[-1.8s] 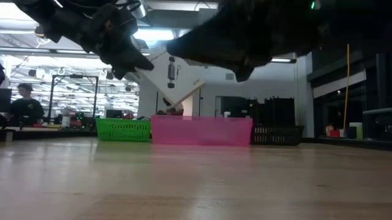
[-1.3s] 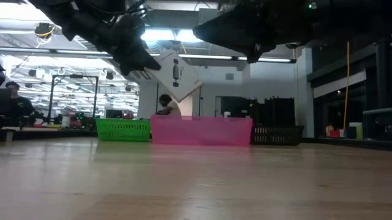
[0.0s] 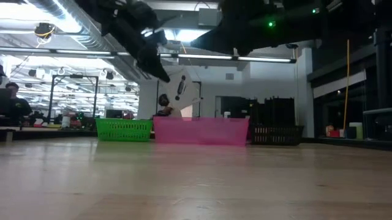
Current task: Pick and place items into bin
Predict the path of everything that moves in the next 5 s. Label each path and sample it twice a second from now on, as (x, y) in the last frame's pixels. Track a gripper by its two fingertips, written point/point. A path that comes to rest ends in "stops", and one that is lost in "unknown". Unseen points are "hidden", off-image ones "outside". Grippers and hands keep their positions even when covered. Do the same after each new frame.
white product box: (179, 90) (176, 102) (174, 111) (176, 110) (178, 108) hidden hidden hidden hidden hidden hidden
robot's left gripper: (168, 80)/(168, 79) (171, 95)/(171, 95) (166, 103)/(165, 103) (166, 101)/(165, 100) (169, 100)/(169, 100) (169, 111)/(168, 110) (175, 107)/(175, 108) (179, 104)/(179, 105) (175, 87)/(175, 87) (149, 54)/(149, 54) (121, 29)/(121, 29)
robot's right gripper: (192, 47)/(192, 47) (192, 56)/(192, 56) (193, 60)/(193, 60) (193, 61)/(193, 61) (193, 62)/(193, 62) (193, 63)/(193, 63) (194, 65)/(194, 65) (195, 69)/(195, 69) (195, 70)/(195, 70) (196, 61)/(196, 61) (202, 51)/(202, 51)

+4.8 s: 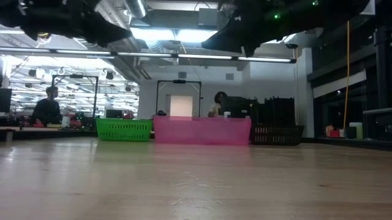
robot's left gripper: (132, 35)/(132, 35) (112, 31)/(112, 31) (105, 33)/(105, 33) (107, 46)/(107, 46) (108, 49)/(108, 49) stops
robot's right gripper: (203, 49)/(203, 49) (202, 53)/(202, 53) (202, 52)/(202, 52) (214, 37)/(214, 37) (258, 35)/(258, 35) (286, 52)/(286, 52) (290, 55)/(290, 55) (289, 55)/(289, 55) (304, 54)/(304, 54) (327, 50)/(327, 50) (328, 53)/(328, 53)

